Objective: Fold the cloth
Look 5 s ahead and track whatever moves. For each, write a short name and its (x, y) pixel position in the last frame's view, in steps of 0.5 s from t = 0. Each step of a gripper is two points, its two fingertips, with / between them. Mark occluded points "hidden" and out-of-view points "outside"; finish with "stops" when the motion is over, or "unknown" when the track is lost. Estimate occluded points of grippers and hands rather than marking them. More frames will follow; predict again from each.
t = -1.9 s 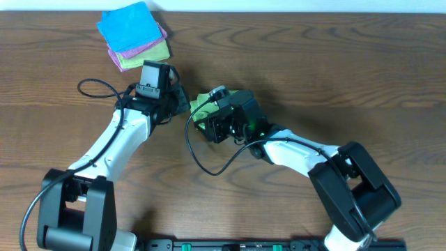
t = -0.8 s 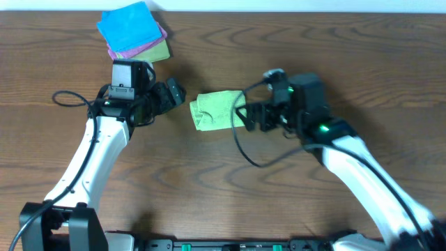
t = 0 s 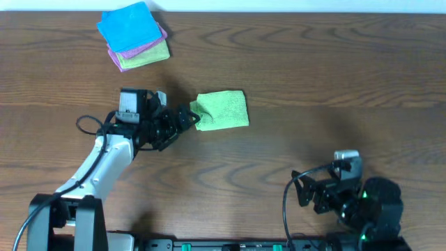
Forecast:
green cloth: (220, 110) (220, 110) (220, 110) (223, 109) (228, 98) (209, 46) (180, 3) (163, 1) (150, 1) (141, 3) (139, 10)
robot's left gripper: (180, 133)/(199, 118) (187, 136)/(204, 121) (197, 132)/(213, 116) (212, 125)/(222, 114) (220, 114)/(220, 114) (202, 38)/(202, 38) outside outside outside (130, 4)/(130, 4) (131, 19)/(131, 19)
robot's right gripper: (293, 172)/(325, 166) (300, 171)/(333, 169) stops

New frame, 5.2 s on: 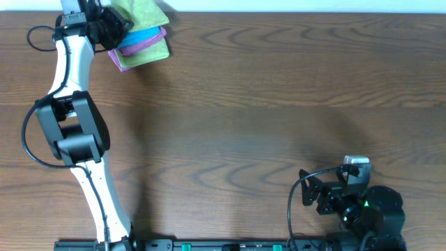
robot's left gripper: (131, 26)/(131, 25) (128, 32)/(129, 29) (128, 34)/(131, 30) (132, 43)/(132, 43) (131, 47)/(135, 41) (128, 39)/(133, 32) (128, 38)/(134, 28) (121, 37)/(130, 23) (121, 41)/(131, 27) (115, 42)/(127, 29) (101, 42)/(123, 22)

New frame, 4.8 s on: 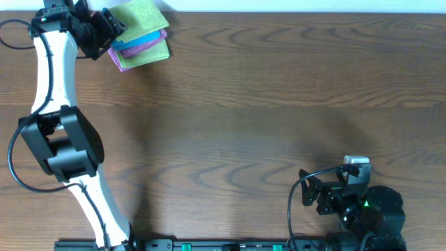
robot's left gripper: (108, 44)/(126, 27) (93, 37)/(118, 17) (94, 44)/(119, 24) (108, 65)/(138, 53) (106, 61)/(140, 57) (114, 105)/(148, 109) (120, 147)/(154, 155) (120, 162)/(154, 168) (114, 168)/(149, 171) (115, 171)/(149, 171) (114, 172)/(149, 171)

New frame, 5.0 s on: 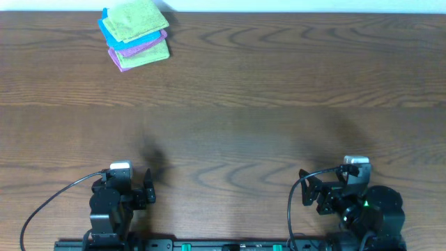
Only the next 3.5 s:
robot's right gripper: (301, 171)/(334, 169) (301, 172)/(334, 170) (302, 179)/(336, 175) stops

